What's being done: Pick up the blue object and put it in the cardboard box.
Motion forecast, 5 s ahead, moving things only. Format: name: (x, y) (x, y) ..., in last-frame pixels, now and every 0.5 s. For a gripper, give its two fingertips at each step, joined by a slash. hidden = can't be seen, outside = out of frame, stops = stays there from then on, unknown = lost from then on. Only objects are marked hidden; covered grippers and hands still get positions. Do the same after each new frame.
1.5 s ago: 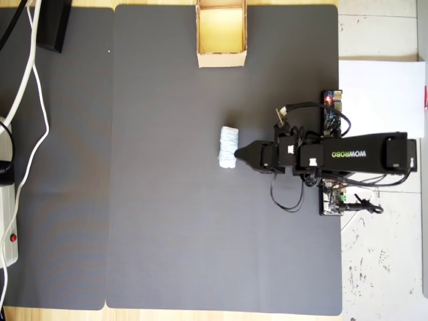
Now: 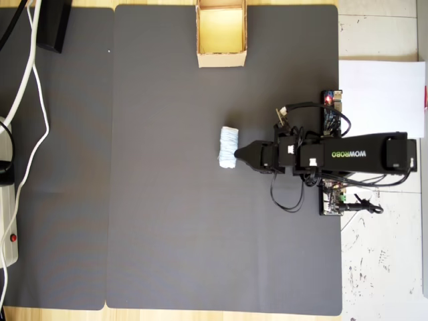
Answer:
black robot gripper: (235, 154)/(239, 155) (235, 154)/(239, 155) (235, 154)/(239, 155) (234, 152)/(240, 155) (232, 148)/(241, 156) (229, 146)/(242, 154) (226, 144)/(244, 151) (223, 144)/(244, 150) (220, 145)/(241, 149) (216, 144)/(236, 148) (217, 139)/(235, 143)

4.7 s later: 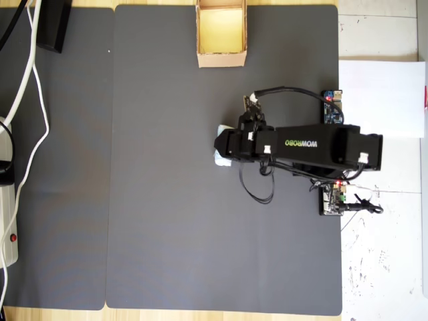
light blue spool of string: (224, 145) (228, 138) (230, 117) (225, 64) (219, 21) (217, 20) stops
black robot gripper: (215, 143)/(234, 146) (219, 136)/(236, 141) (222, 112)/(236, 121) (220, 55)/(229, 69) (214, 26)/(220, 41) (210, 61)/(216, 73) (206, 97)/(213, 105) (210, 128)/(216, 133) (226, 153)/(230, 155) (233, 163)/(237, 164) (234, 162)/(238, 162)

